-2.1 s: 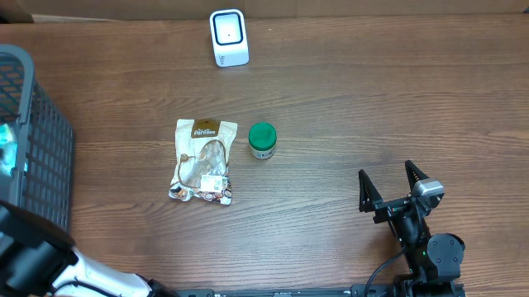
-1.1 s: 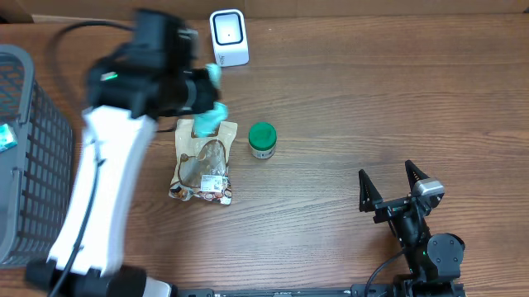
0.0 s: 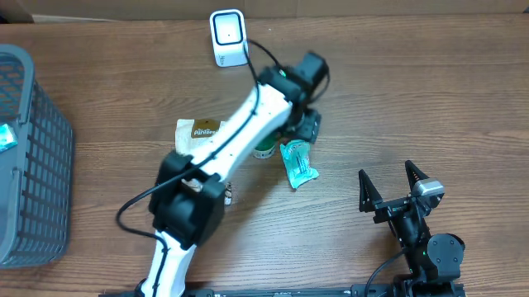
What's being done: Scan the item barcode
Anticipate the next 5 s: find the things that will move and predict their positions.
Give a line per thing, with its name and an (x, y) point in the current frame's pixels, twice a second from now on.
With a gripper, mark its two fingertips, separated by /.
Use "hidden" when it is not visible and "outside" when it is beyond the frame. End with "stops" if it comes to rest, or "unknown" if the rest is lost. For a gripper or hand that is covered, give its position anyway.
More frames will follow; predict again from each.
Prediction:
small teal tissue pack: (3, 137) hidden (3, 137) (3, 137) (3, 138) (3, 138) hidden hidden hidden hidden (254, 159)
robot's left gripper: (280, 129)/(307, 134) (127, 52)/(177, 40) outside outside outside outside outside outside outside (95, 92)/(95, 92) (251, 144)/(252, 144)

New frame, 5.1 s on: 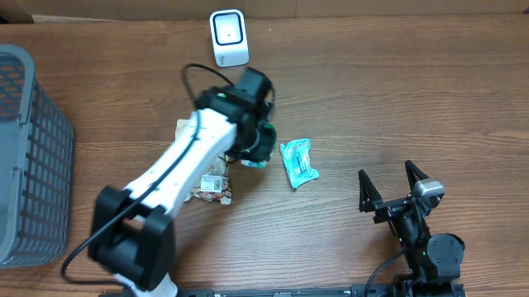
small teal tissue pack: (254, 159) (262, 178) (263, 188) stops
robot's left gripper: (260, 154)/(260, 154) (251, 163)/(265, 169) (233, 91)/(251, 97) outside/(5, 89) outside outside outside outside outside outside outside

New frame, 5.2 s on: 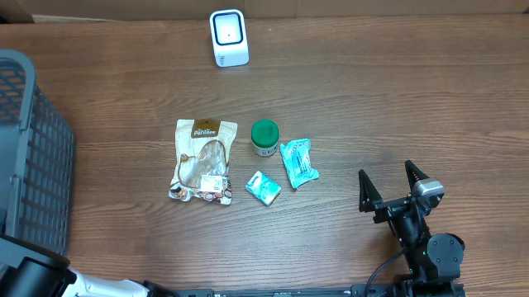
small orange pack: hidden hidden (19, 210) (19, 210) (20, 210) (34, 193) (119, 137) (183, 114) (219, 139) (240, 154) (240, 154)
robot's left gripper: outside outside outside outside outside/(9, 190) (1, 186)/(2, 186) (42, 72)/(43, 72) (221, 114)/(222, 114) (230, 142)/(245, 140) (186, 117)/(226, 110) (105, 106)/(151, 96)

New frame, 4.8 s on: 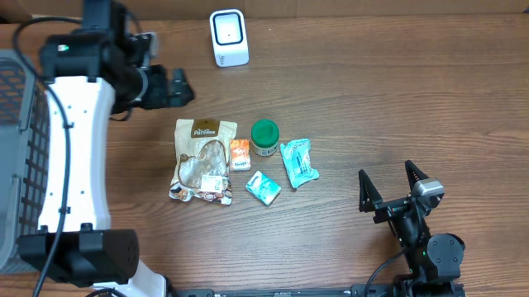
robot's left gripper: (141, 101)/(186, 95) (98, 107)/(144, 97) stops
robot's right gripper: (363, 172)/(404, 162) (363, 172)/(404, 162) (363, 172)/(404, 162) (364, 171)/(404, 162) (359, 164)/(398, 154) (333, 142)/(361, 137) (316, 146)/(316, 146) (307, 160)/(307, 160) (302, 162)/(302, 162) (300, 163)/(300, 163) (296, 169)/(299, 169)

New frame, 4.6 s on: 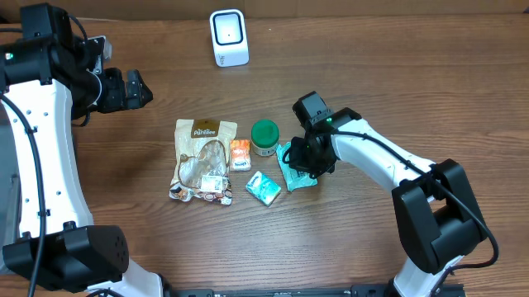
large teal wipes packet: (296, 165) (303, 164) (310, 163) (313, 160) (315, 157) (317, 153) (316, 152) (314, 152) (331, 140) hidden (372, 137)
robot's right gripper: (299, 168)/(300, 168) (297, 169)/(299, 169) (319, 159)/(321, 159) (292, 172)/(300, 172) (319, 177)/(326, 178) (338, 141)/(354, 146) (327, 156)/(344, 161) (328, 157)/(330, 158) (340, 155)/(340, 155) (399, 145)/(399, 145) (394, 145)/(394, 145)

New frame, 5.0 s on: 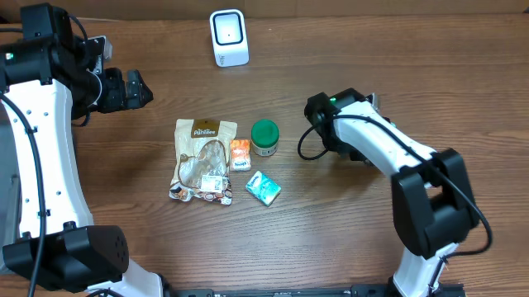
large teal wipes packet: (372, 137) (350, 157) (352, 158) (339, 155) (327, 152) (319, 157) stops
robot's right gripper: (394, 145)/(394, 145) (320, 172)/(336, 166) (370, 143)/(379, 145) (375, 171)/(376, 172) (347, 135)/(348, 135) (321, 127)/(321, 127) (319, 140)/(319, 140) (313, 142)/(316, 143) (311, 139)/(325, 143) (316, 180)/(325, 181) (328, 176)/(337, 177)

